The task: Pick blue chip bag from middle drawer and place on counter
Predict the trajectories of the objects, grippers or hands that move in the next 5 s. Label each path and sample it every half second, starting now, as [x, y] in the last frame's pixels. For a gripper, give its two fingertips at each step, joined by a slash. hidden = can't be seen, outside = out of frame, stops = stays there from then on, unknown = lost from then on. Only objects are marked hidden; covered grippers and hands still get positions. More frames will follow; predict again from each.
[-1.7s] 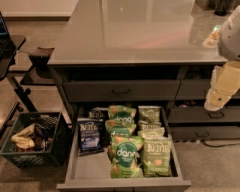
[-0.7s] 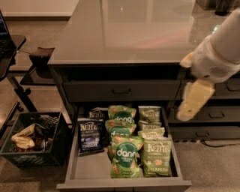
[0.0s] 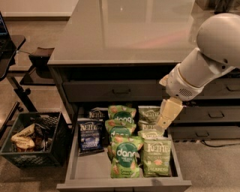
robot gripper: [159, 129]/[160, 83] [147, 136]/[150, 94] [138, 139]/[142, 102] [130, 140]/[135, 109] [127, 140]/[132, 112] [122, 141]/[129, 113] [113, 144]/[118, 114] [105, 145]/[111, 115] [100, 143]/[112, 115] [97, 141]/[113, 116] [97, 140]/[113, 116]

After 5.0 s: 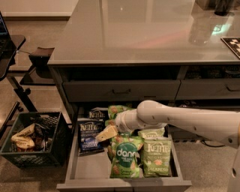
robot gripper: [97, 140]/[113, 116] [93, 145]/[108, 118] [91, 147]/[104, 117] [90, 147]/[102, 115] [90, 148]/[100, 115] [90, 148]/[97, 114] [89, 147]/[94, 115] [87, 147]/[93, 115] [87, 146]/[92, 117] [87, 144]/[92, 120] [87, 143]/[91, 123]

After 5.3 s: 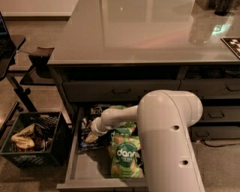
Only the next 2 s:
blue Kettle chip bag: [91, 135] [91, 135] [91, 134] [96, 129] [102, 120]
robot gripper: [87, 141]/[90, 125] [87, 140]/[90, 125] [88, 139]/[91, 124] [95, 130]/[98, 120] [106, 119]/[110, 110]

